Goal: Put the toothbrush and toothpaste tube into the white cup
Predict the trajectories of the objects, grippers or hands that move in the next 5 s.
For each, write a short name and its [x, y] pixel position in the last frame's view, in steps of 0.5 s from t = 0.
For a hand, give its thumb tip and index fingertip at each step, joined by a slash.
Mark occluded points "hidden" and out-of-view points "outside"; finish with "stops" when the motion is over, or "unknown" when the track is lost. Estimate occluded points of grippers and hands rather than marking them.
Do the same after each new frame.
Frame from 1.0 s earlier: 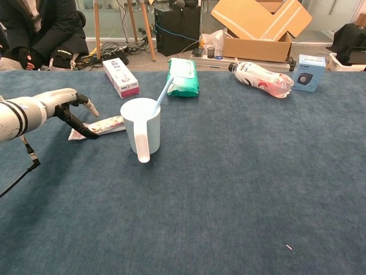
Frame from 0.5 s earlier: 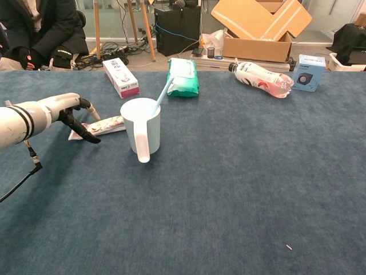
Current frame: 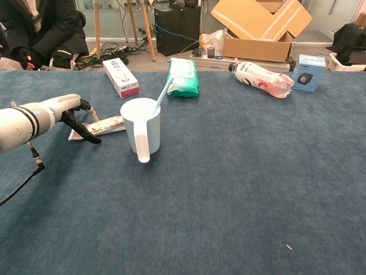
white floral toothpaste tube: [106, 125] [105, 126] [104, 126] [93, 127] [67, 121] [61, 117] [55, 114] [49, 106] [46, 80] [43, 56] [63, 42]
left robot hand: [100, 142]/[97, 121] [98, 140]/[95, 123] [95, 138]/[91, 124] [83, 135]/[79, 121] [57, 127]/[54, 113] [50, 121]/[49, 107] [46, 115]/[45, 96] [42, 105]/[41, 82] [39, 78]/[37, 53] [36, 52]/[33, 25] [56, 34]/[51, 7]

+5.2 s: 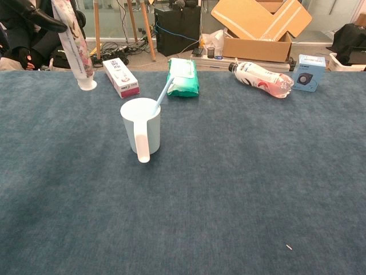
white floral toothpaste tube: [73, 38] [110, 38] [129, 49] [136, 65] [134, 84] [136, 98] [133, 106] [135, 107] [138, 105] [134, 106] [134, 106]
light blue toothbrush: [157, 107] [157, 107] [157, 107] [157, 107] [157, 107] [154, 107] [150, 105] [148, 104] [148, 103] [150, 105] [150, 105]
left robot hand: [66, 28]/[61, 2] [105, 29]/[101, 2] [126, 40]/[120, 15] [133, 56]/[128, 33] [132, 73]/[127, 53] [135, 94]/[131, 74] [132, 106]/[127, 85] [129, 108]/[126, 85] [115, 101]/[118, 72] [84, 89]/[90, 56] outside

